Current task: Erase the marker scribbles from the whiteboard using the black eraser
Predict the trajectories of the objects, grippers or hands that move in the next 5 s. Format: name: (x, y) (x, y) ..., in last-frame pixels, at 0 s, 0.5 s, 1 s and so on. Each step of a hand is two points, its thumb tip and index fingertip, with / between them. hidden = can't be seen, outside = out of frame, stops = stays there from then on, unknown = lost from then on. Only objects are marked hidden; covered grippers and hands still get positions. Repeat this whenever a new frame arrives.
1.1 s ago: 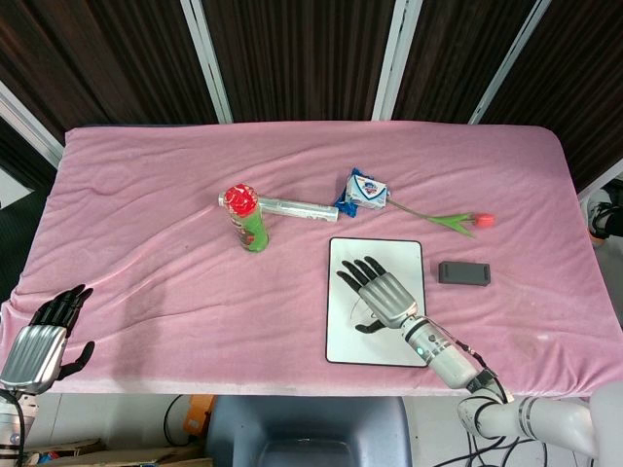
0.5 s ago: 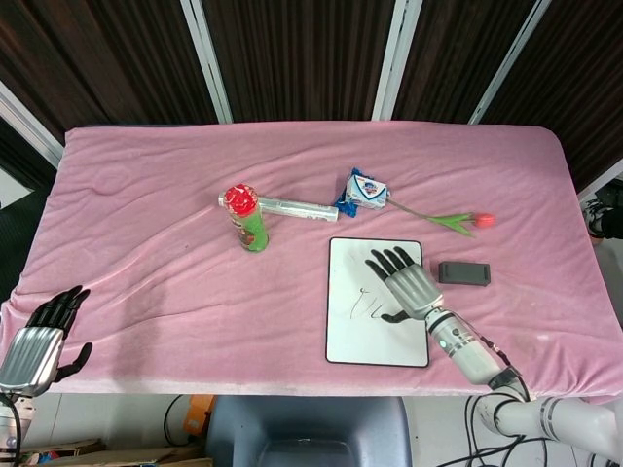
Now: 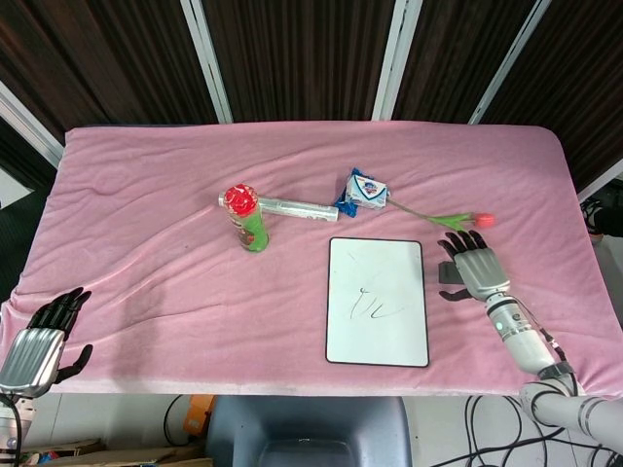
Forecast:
black eraser: (464, 273) (464, 273) (464, 277) (465, 275) (462, 267) (394, 273) (367, 281) (366, 286) (372, 308) (377, 312) (387, 301)
right robot hand: (440, 292)/(439, 242) (452, 292)/(457, 257) (448, 288)/(457, 263) (448, 284)/(460, 260) (444, 275)/(459, 252) (378, 285)/(386, 259) (353, 295)/(354, 265) (352, 300)/(352, 270) (358, 322)/(356, 292) (363, 327)/(362, 297) (373, 314)/(374, 286)

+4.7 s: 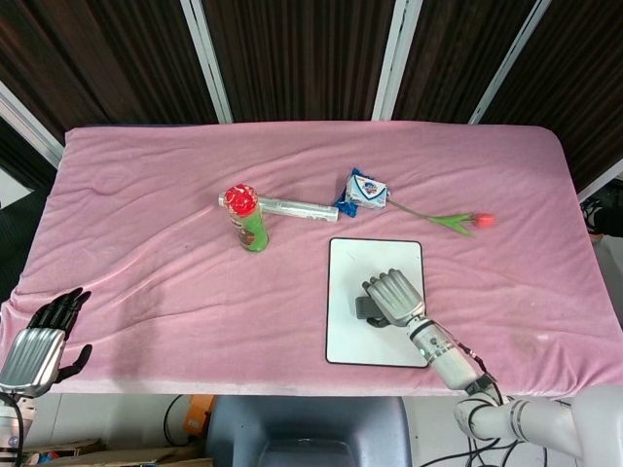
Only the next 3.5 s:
black eraser: (381, 306) (391, 298) (384, 319) (390, 299) (411, 286) (464, 303) (464, 294) (463, 270)
right robot hand: (367, 320)/(366, 291) (377, 310)/(379, 283) (371, 334)/(369, 304) (375, 312)/(376, 284) (394, 297)/(400, 270) (447, 312)/(457, 285) (449, 313)/(444, 263) (485, 335)/(491, 275)

